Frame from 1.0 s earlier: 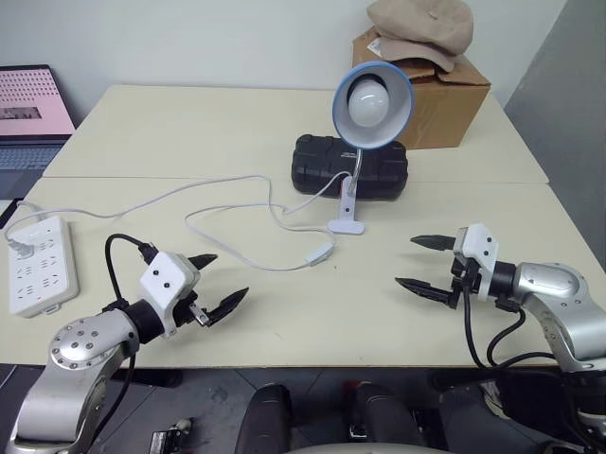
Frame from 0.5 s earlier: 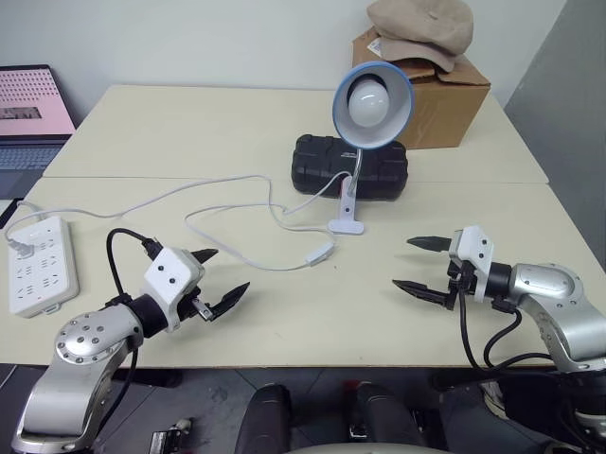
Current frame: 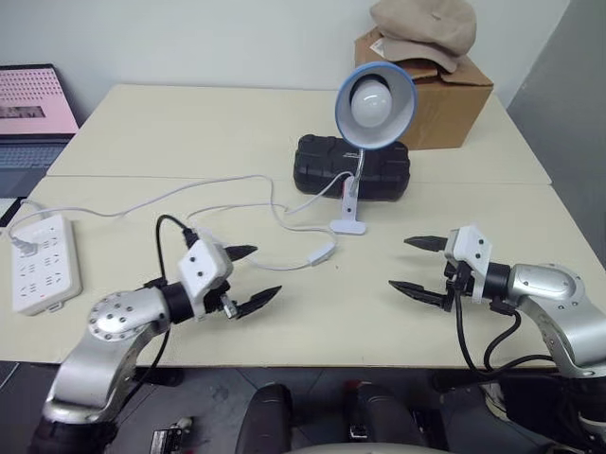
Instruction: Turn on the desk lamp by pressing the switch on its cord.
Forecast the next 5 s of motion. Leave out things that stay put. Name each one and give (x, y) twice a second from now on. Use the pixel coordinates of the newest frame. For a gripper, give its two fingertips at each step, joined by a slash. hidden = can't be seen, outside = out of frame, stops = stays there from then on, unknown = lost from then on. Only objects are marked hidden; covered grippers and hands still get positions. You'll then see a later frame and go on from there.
white inline cord switch: (320, 253) (320, 253) (320, 253) (322, 254) (320, 264) (306, 274) (306, 275) (308, 276) (309, 273) (313, 259) (319, 251)
left gripper: (258, 248)/(282, 286) (294, 250)/(314, 283) (302, 249)/(318, 276) (312, 255)/(321, 267) (310, 265)/(316, 274) (297, 274)/(302, 286) (297, 275)/(302, 288) (298, 276)/(303, 288) (299, 272)/(304, 284) (304, 259)/(309, 270) (311, 250)/(315, 261)
right gripper: (403, 240)/(388, 281) (401, 248)/(384, 288) (399, 250)/(382, 291) (397, 251)/(380, 291) (354, 242)/(344, 289) (316, 248)/(316, 296) (311, 259)/(314, 296) (311, 267)/(314, 287) (314, 262)/(316, 286) (335, 244)/(332, 286) (364, 236)/(353, 280)

